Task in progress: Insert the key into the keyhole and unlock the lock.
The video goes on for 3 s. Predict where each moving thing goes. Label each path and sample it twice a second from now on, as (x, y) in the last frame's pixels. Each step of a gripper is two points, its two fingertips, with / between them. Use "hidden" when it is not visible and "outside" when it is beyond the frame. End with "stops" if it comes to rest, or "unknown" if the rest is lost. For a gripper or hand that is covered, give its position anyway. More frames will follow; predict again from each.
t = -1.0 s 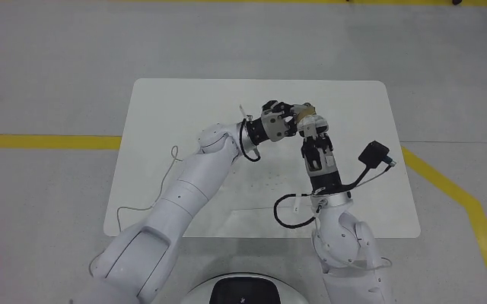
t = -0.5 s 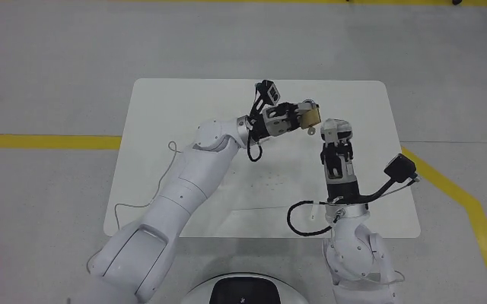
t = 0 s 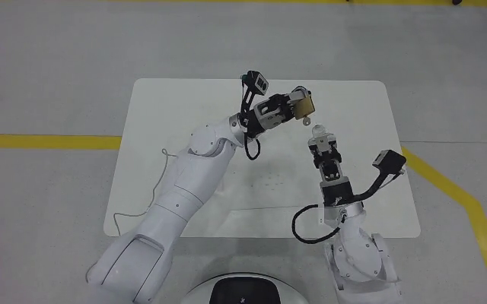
brass padlock: (303, 103) (303, 106) (304, 106) (301, 108) (293, 125) (286, 162) (284, 177)
small silver key: (306, 119) (306, 122) (307, 123) (301, 125) (285, 141) (279, 174) (280, 189)
robot's left gripper: (311, 92)/(311, 92) (310, 93)/(310, 93) (312, 95)/(312, 95) (311, 93)/(311, 93) (311, 95)/(311, 94) (293, 149)/(294, 149) (270, 175)/(300, 169)
robot's right gripper: (318, 128)/(319, 135) (305, 122)/(303, 123) (306, 123)/(306, 123) (318, 118)/(317, 118) (334, 112)/(322, 118) (368, 107)/(302, 135) (368, 107)/(302, 136)

